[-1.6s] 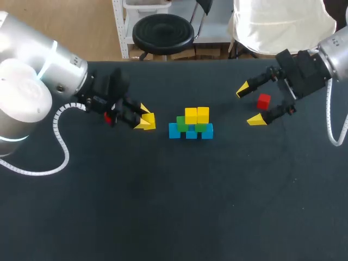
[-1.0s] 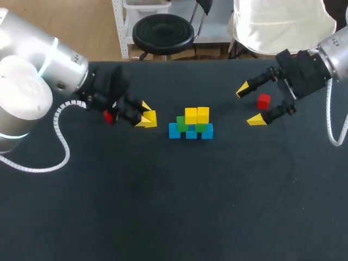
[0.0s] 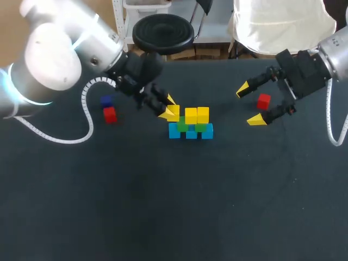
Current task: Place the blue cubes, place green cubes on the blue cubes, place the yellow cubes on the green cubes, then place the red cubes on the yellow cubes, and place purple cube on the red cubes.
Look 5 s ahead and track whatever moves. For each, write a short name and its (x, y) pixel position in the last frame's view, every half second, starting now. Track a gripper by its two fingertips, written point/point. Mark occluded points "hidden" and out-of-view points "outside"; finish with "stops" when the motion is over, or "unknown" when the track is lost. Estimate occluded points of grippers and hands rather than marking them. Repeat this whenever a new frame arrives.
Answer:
robot's left gripper: (173, 108)/(172, 115) (173, 108)/(172, 115) (175, 110)/(174, 117) (177, 111)/(177, 118) stops

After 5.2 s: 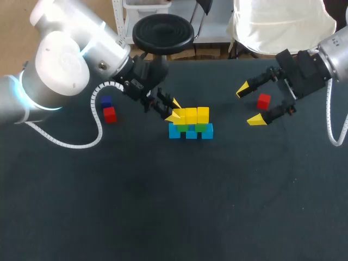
robot's left gripper: (179, 111)/(178, 118) (179, 112)/(178, 119) (179, 112)/(178, 119) (179, 112)/(178, 119) (178, 112)/(178, 119) (179, 112)/(178, 119) (179, 106)/(179, 125) (174, 90)/(172, 112) (164, 83)/(159, 106) (153, 80)/(147, 102) (149, 77)/(145, 98)

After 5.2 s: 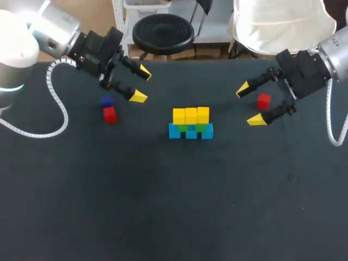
robot's right gripper: (248, 121)/(238, 96) (252, 119)/(243, 94) (274, 122)/(270, 96) (286, 129)/(283, 103) (287, 121)/(286, 96) (283, 108)/(283, 86) (277, 105)/(277, 85) (268, 105)/(268, 87) (264, 104)/(263, 88) (261, 102)/(261, 89) (262, 103)/(260, 88)

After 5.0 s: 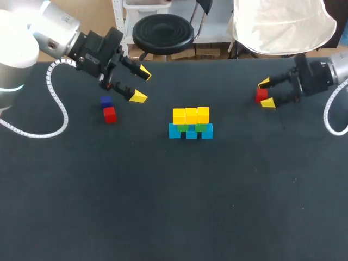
red cube: (262, 96) (262, 96) (262, 96) (265, 85) (257, 78) (250, 82) (250, 83) (236, 83) (219, 87) (217, 86) (207, 96)
robot's right gripper: (262, 103)/(260, 88) (263, 101)/(261, 87) (262, 97)/(261, 91) (268, 89)/(266, 83) (258, 80)/(256, 73) (252, 85)/(249, 77) (251, 87)/(249, 78) (236, 86)/(236, 78) (220, 90)/(220, 81) (218, 89)/(218, 81) (207, 99)/(207, 92)

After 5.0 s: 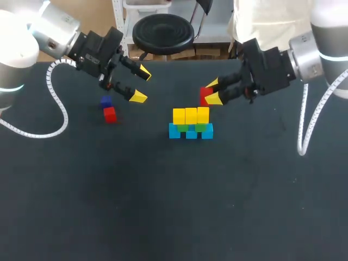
red cube: (207, 96) (202, 105) (202, 106) (202, 107) (201, 109) (199, 109) stops
robot's right gripper: (207, 99)/(207, 92) (202, 109)/(203, 101) (203, 113)/(204, 105) (203, 112)/(203, 104) (201, 113)/(202, 106) (200, 111)/(200, 104) (199, 111)/(199, 104) (199, 111)/(199, 104) (199, 110)/(199, 103) (198, 110)/(198, 103) (198, 114)/(198, 99)

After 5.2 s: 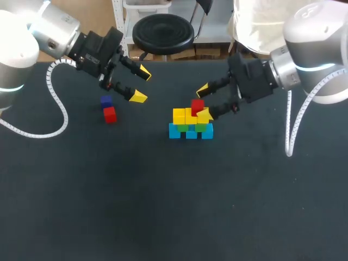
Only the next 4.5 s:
robot's left gripper: (149, 78)/(145, 98) (149, 78)/(145, 98) (149, 78)/(145, 98) (149, 78)/(145, 98) (149, 78)/(145, 98) (149, 78)/(145, 98) (134, 68)/(135, 87) (102, 92)/(108, 109) (97, 110)/(102, 126) (103, 106)/(108, 121)
robot's right gripper: (199, 116)/(199, 95) (208, 109)/(209, 85) (213, 112)/(213, 83) (236, 116)/(232, 87) (245, 110)/(239, 84) (248, 108)/(240, 83) stops

